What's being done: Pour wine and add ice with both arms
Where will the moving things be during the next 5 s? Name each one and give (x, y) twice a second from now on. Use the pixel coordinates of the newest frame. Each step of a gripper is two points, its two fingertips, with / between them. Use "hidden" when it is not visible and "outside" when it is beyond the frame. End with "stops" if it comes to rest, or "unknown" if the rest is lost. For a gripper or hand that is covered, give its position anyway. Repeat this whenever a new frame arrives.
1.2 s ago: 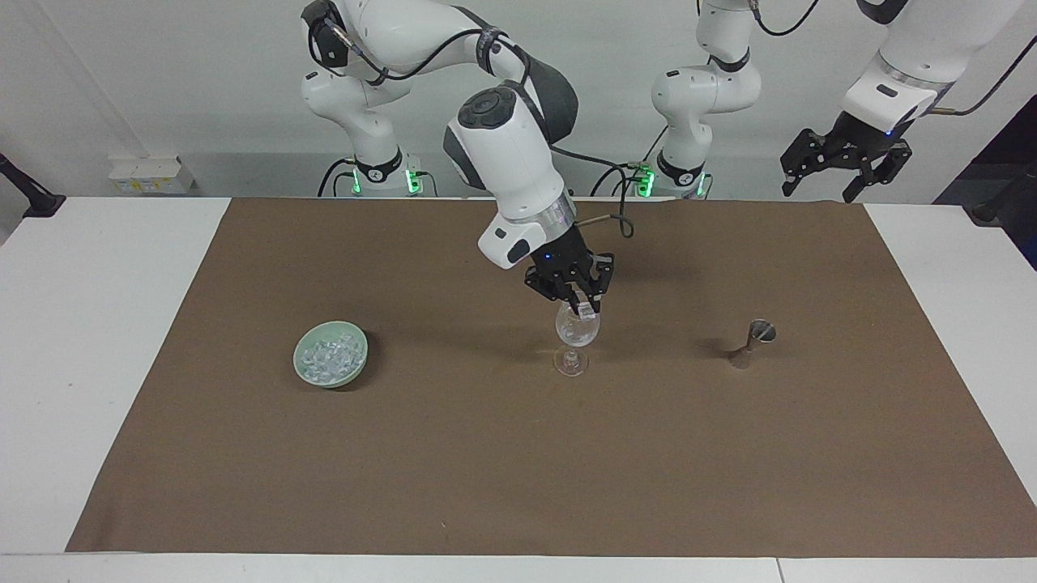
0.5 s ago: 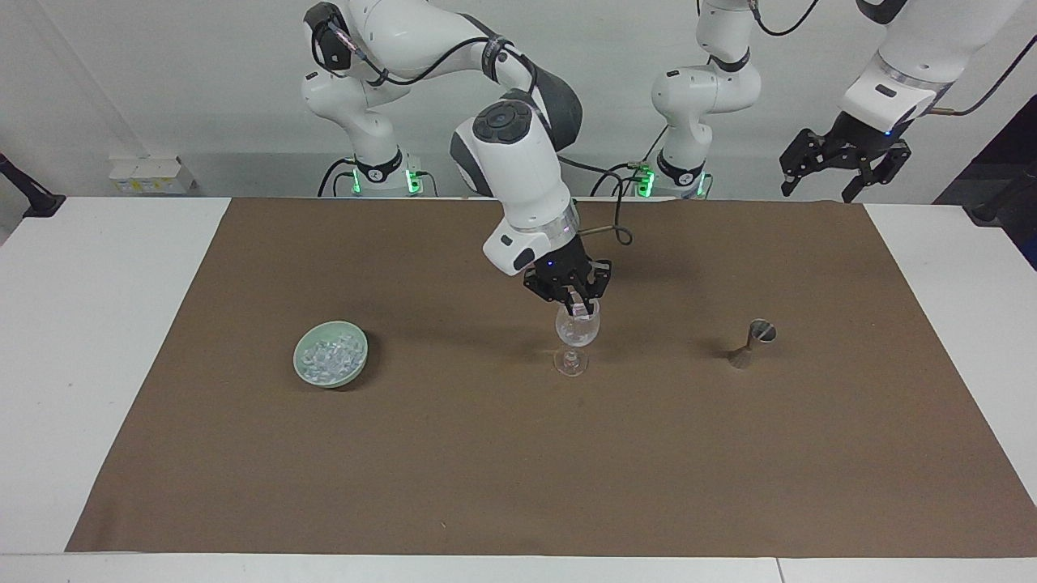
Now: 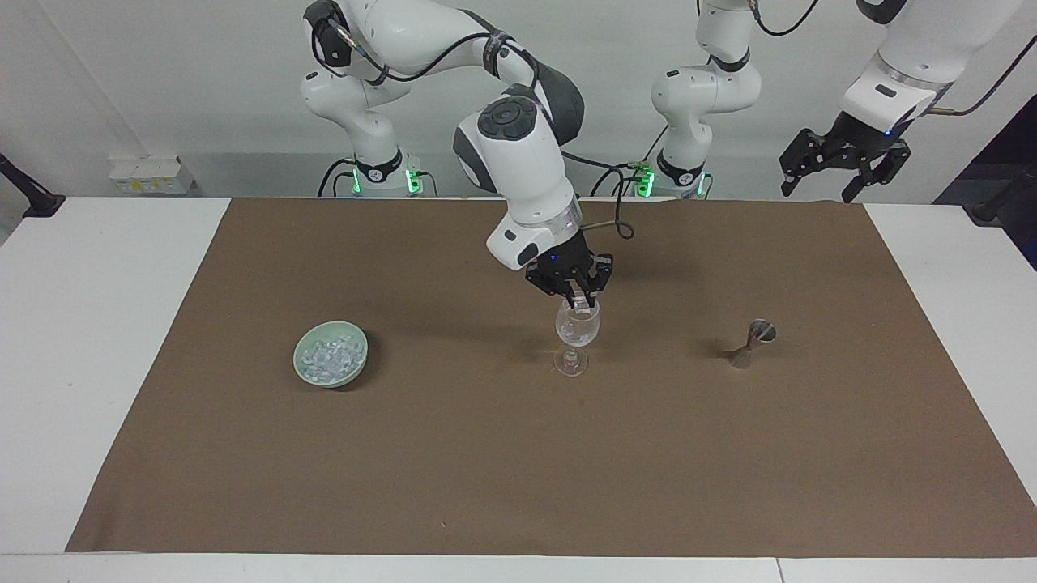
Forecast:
clear ice cube: (580, 301) (578, 296) (580, 301) (577, 334) stops
robot's right gripper: (573, 302)/(588, 301) (573, 298)/(588, 297) (569, 298)/(591, 297) (566, 299)/(592, 297) (512, 288)/(567, 286) (437, 277)/(494, 274) (342, 248)/(401, 244) (282, 251)/(341, 246) (289, 244)/(346, 240) (288, 244)/(345, 240) (271, 240)/(329, 238)

